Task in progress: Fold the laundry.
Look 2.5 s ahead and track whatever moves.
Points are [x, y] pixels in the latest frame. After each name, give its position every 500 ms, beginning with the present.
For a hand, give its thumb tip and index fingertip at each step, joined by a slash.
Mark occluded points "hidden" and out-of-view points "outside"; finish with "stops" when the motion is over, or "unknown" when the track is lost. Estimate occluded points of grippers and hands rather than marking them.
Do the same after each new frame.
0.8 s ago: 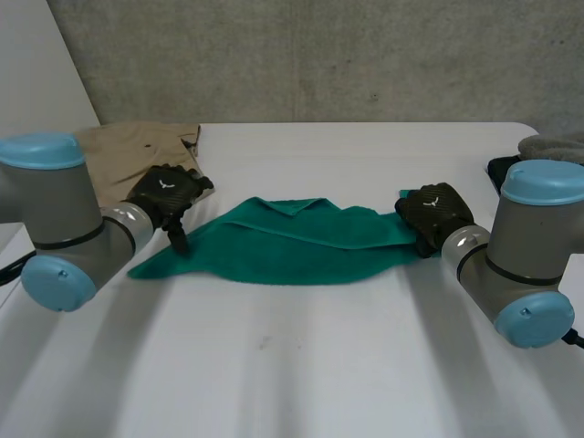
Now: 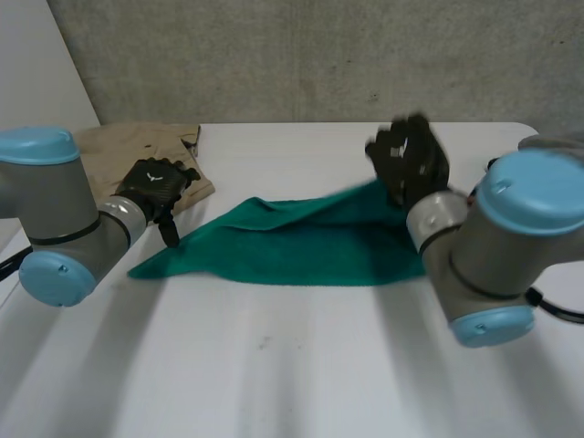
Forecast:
green towel: [308, 240] [339, 152] [302, 147] [280, 139] [283, 161] [289, 204]
left robot hand: [173, 245]/[197, 177] [190, 258]/[197, 235] [144, 141]/[151, 118] [120, 95]/[125, 73] [133, 176]/[139, 155] [145, 242]/[153, 221]
right robot hand: [395, 200]/[379, 173] outside outside [453, 104]/[446, 75] [454, 183]/[444, 155] [453, 248]/[438, 220]

